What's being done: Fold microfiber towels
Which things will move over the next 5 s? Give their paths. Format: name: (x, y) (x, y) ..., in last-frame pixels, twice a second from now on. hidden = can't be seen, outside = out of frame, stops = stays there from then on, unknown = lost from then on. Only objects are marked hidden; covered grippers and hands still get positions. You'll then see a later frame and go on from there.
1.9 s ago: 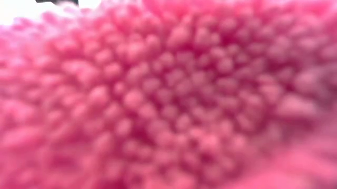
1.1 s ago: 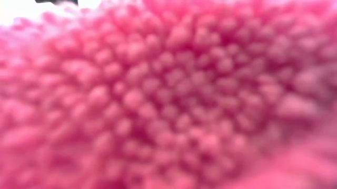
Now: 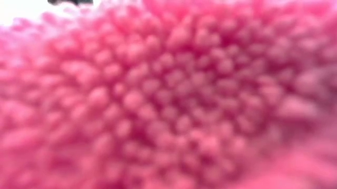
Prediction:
pink microfiber towel: (172, 98) (180, 99) (180, 99) (180, 99) (180, 99) (180, 100) (178, 99) (172, 98) stops

